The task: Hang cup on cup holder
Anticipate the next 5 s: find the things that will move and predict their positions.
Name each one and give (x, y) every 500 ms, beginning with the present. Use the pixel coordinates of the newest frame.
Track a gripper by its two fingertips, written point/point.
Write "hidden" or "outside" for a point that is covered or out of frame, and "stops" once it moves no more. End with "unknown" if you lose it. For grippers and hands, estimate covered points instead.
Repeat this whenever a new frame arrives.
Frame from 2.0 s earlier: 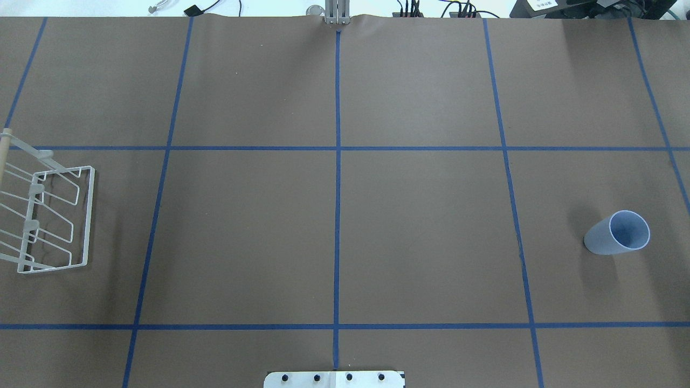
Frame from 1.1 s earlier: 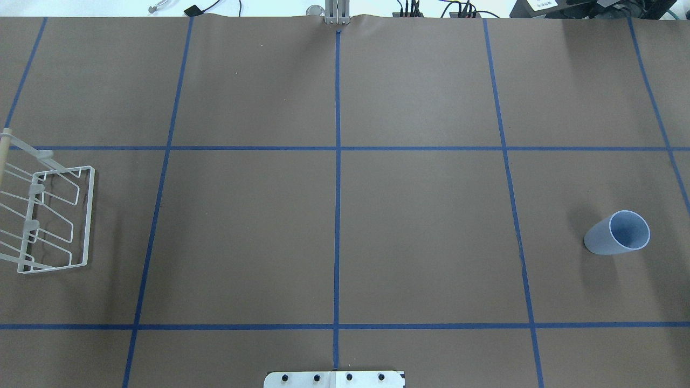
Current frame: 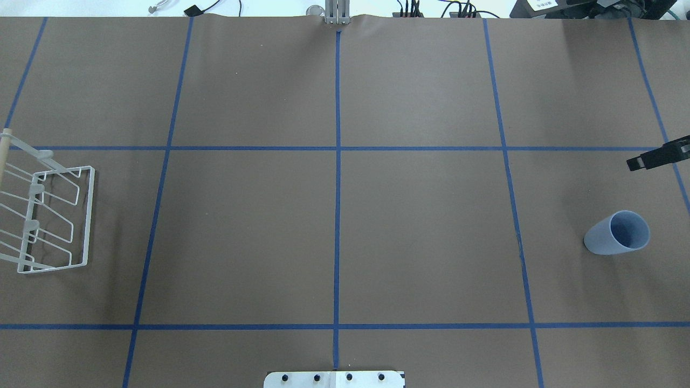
light blue cup: (618, 233) (618, 233) (618, 233) (618, 234) (617, 227) (612, 191) (596, 141) (566, 94) (537, 77) (486, 92) (436, 108)
robot's left gripper: outside outside outside outside outside outside outside outside (108, 74)/(121, 70) (209, 113)/(218, 91) (264, 151)/(259, 111)
robot's right gripper: (632, 165)/(665, 153) (623, 214)/(658, 199) (631, 222)/(663, 205) (632, 227)/(654, 216) (633, 224)/(634, 223) (635, 187)/(636, 186) (620, 138)/(621, 138) (588, 88)/(589, 88) (575, 69)/(576, 69) (526, 65)/(526, 66) (460, 106)/(459, 106)

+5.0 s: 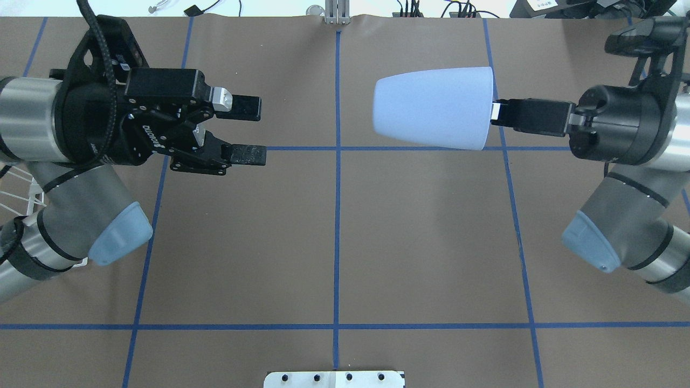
light blue cup: (436, 108) (405, 141) (374, 174) (353, 191) (348, 188) (346, 186) (340, 182) (329, 177) (326, 178) stops
robot's left gripper: (264, 151)/(259, 111) (292, 169)/(281, 123) (301, 174)/(289, 127) (302, 177)/(292, 131) (301, 182)/(291, 137) (304, 190)/(295, 147) (305, 192)/(296, 148) (307, 190)/(300, 151) (307, 188)/(300, 157) (305, 190)/(297, 159) (303, 189)/(295, 158)
robot's right gripper: (460, 106)/(459, 106) (421, 139)/(421, 139) (392, 173)/(392, 173) (380, 183)/(379, 182) (376, 179)/(376, 179) (375, 178)/(375, 178) (370, 174)/(370, 174) (360, 171)/(360, 170) (358, 171)/(359, 169) (378, 180)/(377, 164) (411, 175)/(417, 164)

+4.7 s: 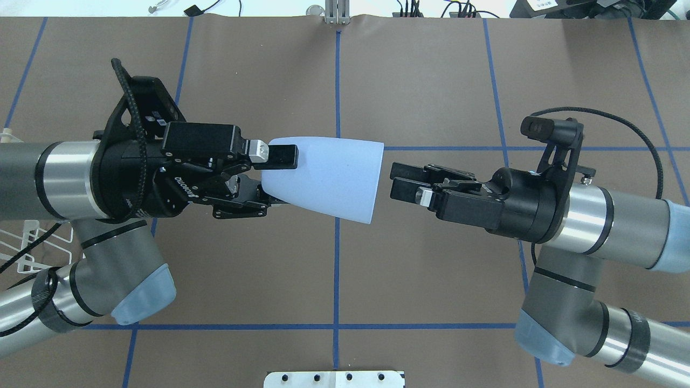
light blue cup: (325, 178) (321, 174) (318, 165) (298, 135) (234, 110) (150, 101) (69, 106) (37, 114) (28, 117) (29, 118) (29, 124)
robot's left gripper: (304, 190)/(296, 158) (303, 188)/(294, 157) (298, 178)/(293, 154) (280, 144)/(287, 124) (207, 110)/(228, 98) (116, 95)/(145, 97) (31, 95)/(66, 109) outside/(30, 120) outside/(29, 122) (3, 103)/(32, 123) (6, 110)/(33, 129)
robot's right gripper: (390, 184)/(390, 168) (425, 153)/(440, 148) (488, 103)/(516, 108) (571, 105)/(607, 101) (643, 124)/(682, 110) (687, 140)/outside outside outside outside stops

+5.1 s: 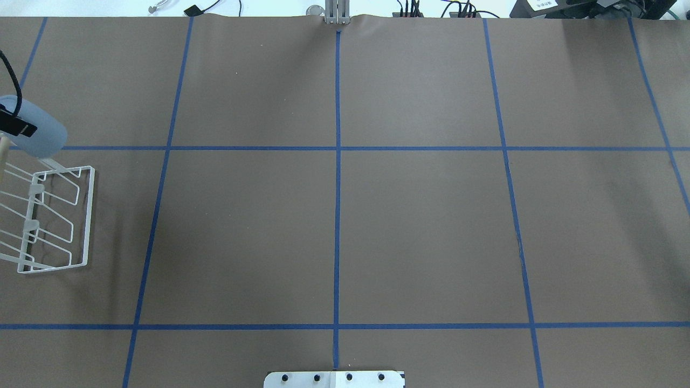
light blue cup: (29, 126) (33, 129) (38, 133) (41, 135) (43, 137) (60, 147) (68, 153) stops
robot's left gripper: (5, 112)/(32, 131) (4, 116)/(32, 135) (11, 120)/(38, 136) (18, 122)/(43, 137) (20, 123)/(45, 138) (36, 126)/(60, 139) (37, 123)/(68, 141) (29, 106)/(61, 125) outside outside outside

